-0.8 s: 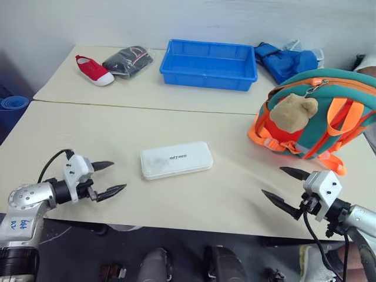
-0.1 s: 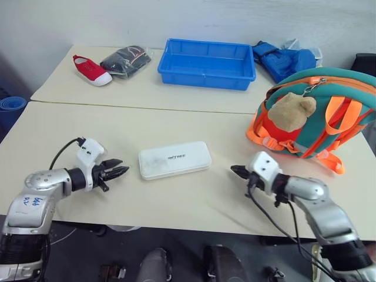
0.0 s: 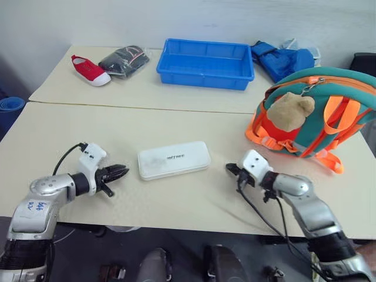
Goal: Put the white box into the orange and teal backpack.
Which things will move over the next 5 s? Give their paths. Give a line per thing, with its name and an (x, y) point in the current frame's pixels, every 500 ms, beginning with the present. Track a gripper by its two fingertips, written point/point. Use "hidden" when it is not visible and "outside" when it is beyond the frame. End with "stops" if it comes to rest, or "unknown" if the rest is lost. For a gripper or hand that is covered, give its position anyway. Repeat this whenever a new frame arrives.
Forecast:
white box: (175, 160) (178, 160) (184, 164) (197, 177) (203, 184) (203, 184) (198, 180) (196, 182) (192, 162) (179, 154) (158, 140)
orange and teal backpack: (317, 115) (317, 115) (317, 115) (317, 115) (317, 115) (317, 115) (317, 115) (317, 115) (317, 115) (316, 115) (298, 130)
brown plush bear zipper charm: (293, 112) (293, 112) (293, 112) (293, 112) (293, 112) (293, 112) (293, 112) (293, 112) (293, 112) (285, 109) (257, 123)
left gripper: (129, 169)/(126, 166) (140, 168)/(138, 165) (148, 169)/(147, 167) (155, 181)/(153, 178) (150, 187)/(144, 180) (173, 176)/(165, 176) (190, 175)/(182, 178) (186, 179)/(181, 182) (174, 164)/(169, 167) (162, 157)/(157, 160) (144, 145)/(140, 148)
right gripper: (226, 166)/(227, 164) (217, 156)/(218, 154) (219, 163)/(220, 161) (239, 187)/(240, 186) (259, 195)/(260, 193) (252, 188)/(253, 187) (237, 183)/(238, 181) (254, 193)/(255, 191) (311, 177)/(333, 166) (297, 151)/(313, 143) (266, 159)/(276, 153)

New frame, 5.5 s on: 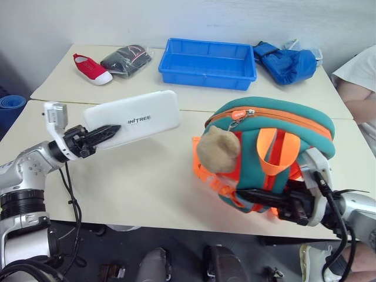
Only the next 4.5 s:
white box: (132, 119) (164, 114) (197, 120) (249, 131) hidden hidden hidden hidden hidden hidden
orange and teal backpack: (267, 153) (272, 153) (276, 149) (280, 145) (276, 145) (272, 144) (272, 143) (271, 143) (270, 143) (266, 148)
brown plush bear zipper charm: (219, 150) (236, 163) (246, 155) (247, 149) (245, 155) (246, 157) (249, 154) (250, 151) (211, 109) (190, 157)
left gripper: (122, 126)/(118, 129) (146, 125)/(141, 129) (178, 131)/(175, 128) (229, 139)/(229, 132) (242, 149)/(250, 129) (236, 158)/(246, 126) (239, 165)/(248, 130) (240, 166)/(245, 135) (203, 119)/(202, 107) (180, 162)/(178, 152)
right gripper: (236, 192)/(247, 182) (255, 186)/(263, 178) (260, 182)/(269, 174) (258, 176)/(267, 169) (257, 173)/(266, 167) (256, 173)/(265, 166) (254, 173)/(263, 166) stops

